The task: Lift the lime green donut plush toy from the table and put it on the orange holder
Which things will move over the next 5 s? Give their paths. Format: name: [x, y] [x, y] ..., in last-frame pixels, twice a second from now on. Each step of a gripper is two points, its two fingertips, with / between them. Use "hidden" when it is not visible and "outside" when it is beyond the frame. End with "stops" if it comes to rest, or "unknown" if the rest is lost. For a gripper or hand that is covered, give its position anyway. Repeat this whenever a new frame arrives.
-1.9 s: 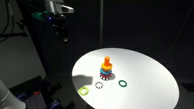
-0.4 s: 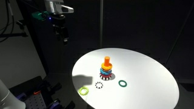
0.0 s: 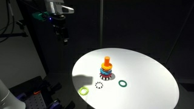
gripper: [65, 46]/[60, 42] [69, 49]/[63, 45] [73, 56]/[68, 51] [75, 66]/[70, 61] [74, 71]/[69, 65] [74, 71]/[69, 65] [78, 74]/[73, 67] [81, 81]/[77, 74] [82, 90]/[79, 81] [86, 95]/[82, 86] [87, 96]/[83, 87]

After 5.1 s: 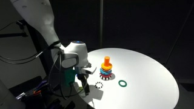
lime green ring: [83, 91] [83, 92] [83, 92] [83, 92] [89, 87] [96, 76] [100, 67] [104, 60] [106, 59] stops
gripper: [87, 95]/[84, 86] [87, 95]/[84, 86] [86, 95]/[83, 86] [87, 94]/[85, 87] [93, 89]/[90, 82] [99, 79]/[96, 74] [106, 69]/[103, 64] [109, 61]/[106, 56] [111, 57]/[108, 53] [110, 61]/[108, 56] [110, 60]/[107, 56]

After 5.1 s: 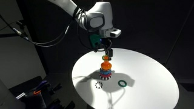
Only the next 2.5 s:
lime green ring: [106, 58] [106, 57] [106, 59] [106, 64] stops
gripper: [110, 60]/[107, 56] [110, 60]/[108, 55] [109, 61]/[107, 57] [108, 62]/[105, 56] [103, 63]/[98, 57] [102, 60]/[97, 54]

